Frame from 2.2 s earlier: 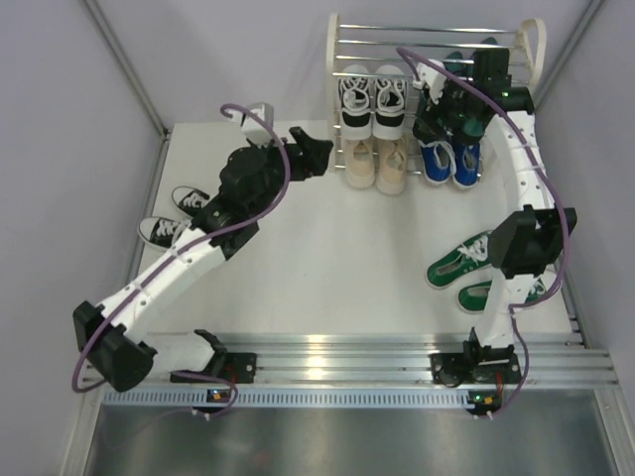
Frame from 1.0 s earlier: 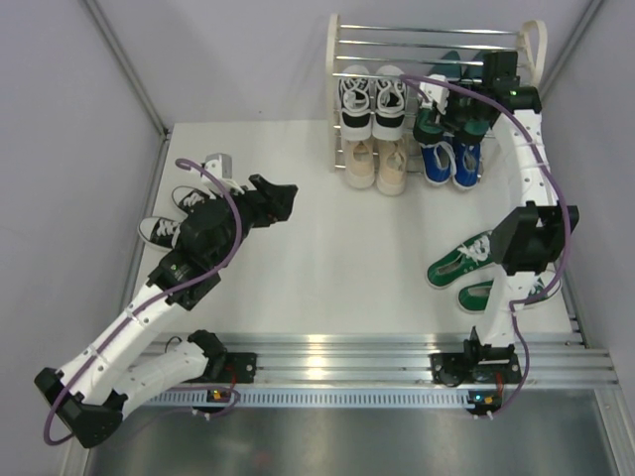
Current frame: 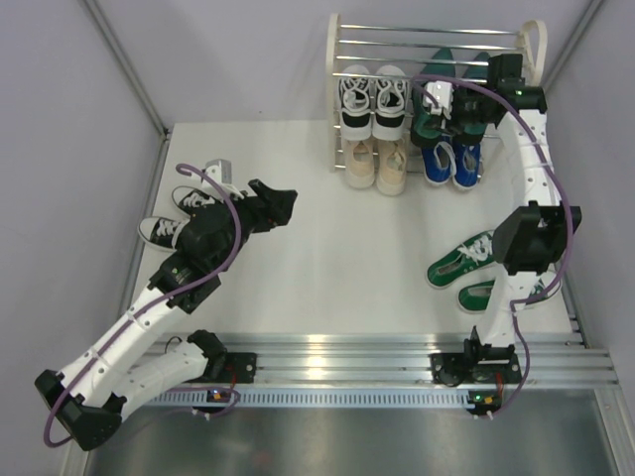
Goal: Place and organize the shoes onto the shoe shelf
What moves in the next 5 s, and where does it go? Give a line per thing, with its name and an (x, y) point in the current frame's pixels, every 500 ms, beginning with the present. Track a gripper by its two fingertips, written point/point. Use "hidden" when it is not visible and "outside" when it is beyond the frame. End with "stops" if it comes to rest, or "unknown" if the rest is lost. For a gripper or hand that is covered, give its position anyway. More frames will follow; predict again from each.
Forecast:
robot's left gripper: (268, 197)/(294, 192) (270, 198)/(296, 193) (272, 198)/(298, 193) (272, 200)/(297, 195) (270, 205)/(295, 199) (269, 206)/(293, 200) (269, 206)/(293, 200) (269, 205)/(294, 200) (271, 204)/(298, 198) (238, 231)/(263, 210) (194, 235)/(207, 214)
robot's right gripper: (422, 126)/(423, 116) (426, 122)/(428, 112) (429, 121)/(438, 94) (441, 100)/(455, 87) (418, 134)/(420, 133) (429, 142)/(429, 142) (434, 141)/(434, 141) (433, 147)/(445, 140) (483, 111)/(509, 95) (471, 201)/(496, 190) (438, 223)/(459, 208)

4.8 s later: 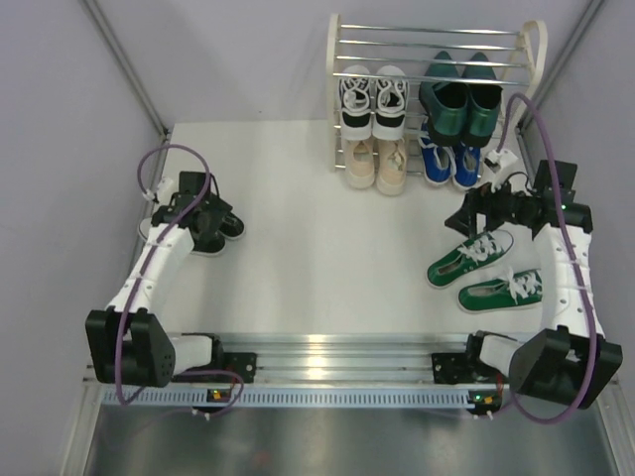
black canvas sneaker: (183, 235) (183, 235) (183, 235) (194, 226) (263, 214) (350, 222) (356, 224) (365, 224) (375, 226) (373, 234) (364, 238)
robot's left gripper: (205, 238)/(223, 214) (184, 231)/(189, 220) (192, 230)/(197, 219) (193, 229)/(194, 228) (276, 210)/(277, 210) (361, 229)/(362, 229) (372, 232)/(373, 233) (346, 220)/(361, 220) (328, 214)/(343, 209) (353, 206)/(356, 205) (320, 210)/(324, 208)
robot's right gripper: (446, 221)/(468, 208) (433, 225)/(454, 209) (432, 227)/(453, 211) (431, 230)/(451, 212) (394, 226)/(406, 201) (369, 203)/(393, 205) (360, 202)/(363, 203) (369, 192)/(371, 194) (376, 197)/(376, 198) (373, 202)/(373, 203) (394, 203)/(399, 172)

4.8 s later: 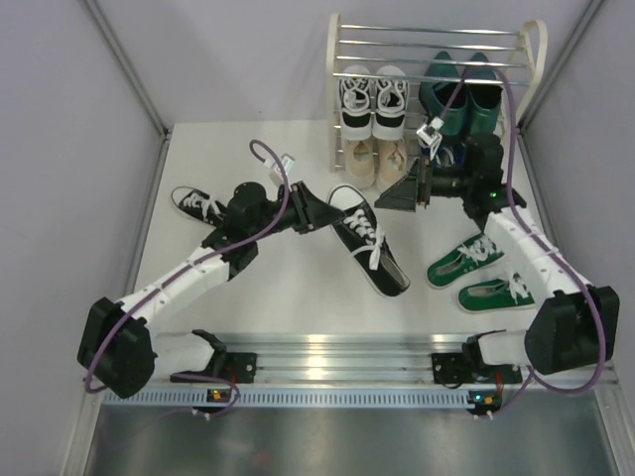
black canvas sneaker: (368, 240) (356, 235) (345, 230) (344, 226) (346, 222) (352, 207) (363, 154) (373, 75) (375, 38) (370, 30) (369, 37)
robot's left gripper: (339, 213)/(344, 212) (315, 215)/(319, 212) (315, 209)/(319, 206) (316, 208)/(320, 205) (316, 208)/(319, 205) (318, 204)/(320, 201) (274, 173)/(294, 164) (243, 193)/(269, 186) (237, 207)/(264, 200) stops
robot's right gripper: (376, 202)/(381, 196) (391, 276)/(374, 239) (389, 284)/(375, 264) (391, 274)/(380, 253) (398, 267)/(386, 242) (388, 251)/(388, 250) (392, 188)/(392, 187) (386, 126)/(386, 125) (380, 87)/(380, 86) (372, 81)/(373, 78) (371, 71)/(381, 36)

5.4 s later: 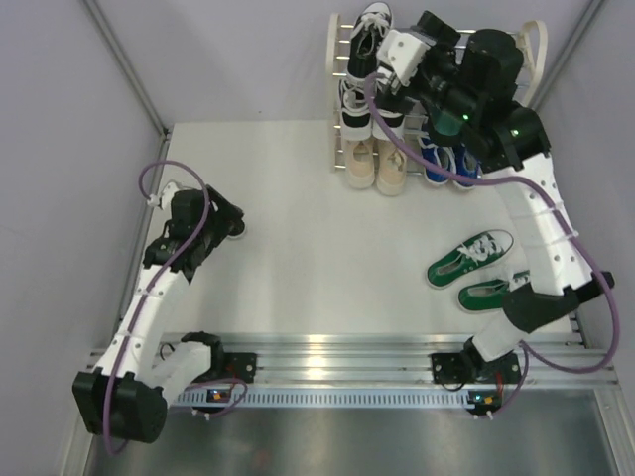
black canvas sneaker: (208, 212) (211, 211) (243, 206) (339, 209) (369, 203) (391, 192) (396, 182) (400, 174) (406, 145) (411, 90) (403, 52)
robot's left gripper: (216, 237)/(238, 211) (224, 240)/(237, 222) (239, 232)/(239, 232) (324, 247)/(324, 247) (350, 241)/(351, 242) (344, 208)/(367, 213) (352, 209)/(375, 208) (368, 203)/(373, 201) (364, 178)/(373, 177) (375, 118)/(387, 115) (376, 86)/(387, 80)
robot's right gripper: (384, 79)/(411, 28) (389, 191)/(403, 148) (392, 216)/(405, 175) (371, 213)/(391, 198) (383, 185)/(385, 185) (399, 171)/(400, 175) (406, 162)/(407, 167) (411, 154)/(412, 159) (432, 120)/(451, 125) (486, 134)/(521, 125) (481, 140)/(515, 132)

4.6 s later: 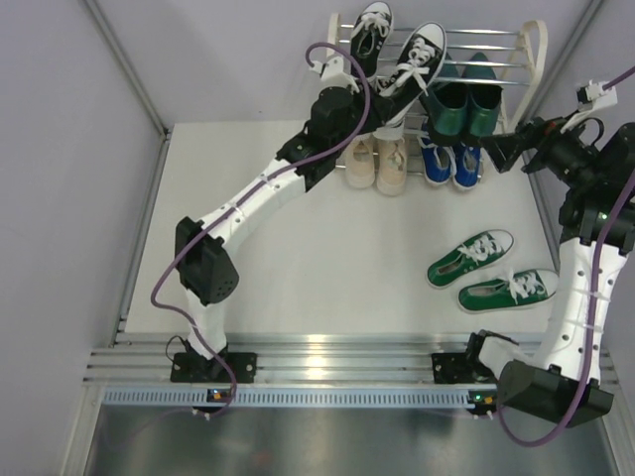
black canvas sneaker: (412, 73) (403, 49) (408, 46) stops
robot's left gripper: (377, 105)/(388, 102) (377, 83)/(388, 77) (383, 79)/(393, 73) (387, 79)/(397, 72) (381, 73)/(402, 55) (373, 81)/(400, 60) (341, 93)/(375, 77) (244, 156)/(282, 149) (233, 185)/(268, 176) (227, 190)/(262, 180) (228, 192)/(263, 182)
robot's right gripper: (484, 136)/(519, 126) (481, 140)/(515, 132) (481, 141)/(514, 133) (479, 143)/(511, 136) (478, 147)/(509, 141) (468, 164)/(498, 147) (479, 108)/(488, 103) (442, 51)/(446, 51) (437, 53)/(439, 52) (427, 49)/(430, 49) (427, 46)/(429, 46)

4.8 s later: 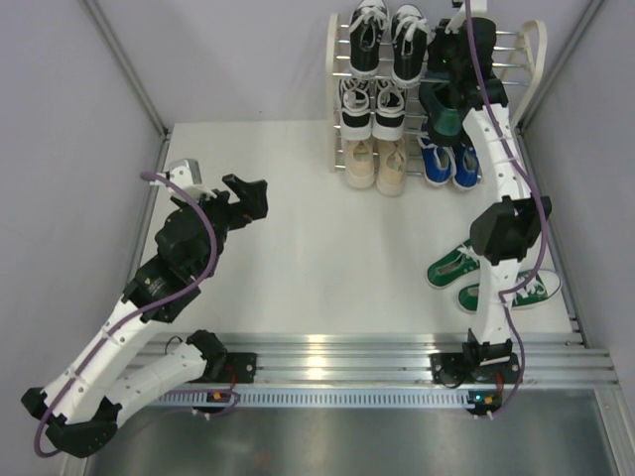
green sneaker with white laces: (470, 258) (470, 258) (470, 258) (470, 258) (470, 258) (470, 258) (470, 258) (464, 261) (420, 246) (370, 227) (362, 222)
robot's left gripper: (227, 192)/(262, 181) (229, 193)/(264, 182) (231, 195)/(265, 184) (237, 196)/(271, 185) (271, 200)/(303, 194) (388, 242)/(412, 246) (431, 252)/(448, 264) (442, 260)/(442, 260) (373, 254)/(374, 254) (350, 242)/(350, 241) (347, 236)/(348, 236)
robot's right gripper: (427, 47)/(429, 47) (424, 44)/(426, 44) (420, 45)/(424, 45) (417, 49)/(442, 49) (435, 54)/(477, 38) (451, 219)/(477, 192) (465, 240)/(494, 220) (464, 242)/(491, 225) (439, 246)/(461, 237) (375, 236)/(400, 229) (353, 230)/(376, 219)

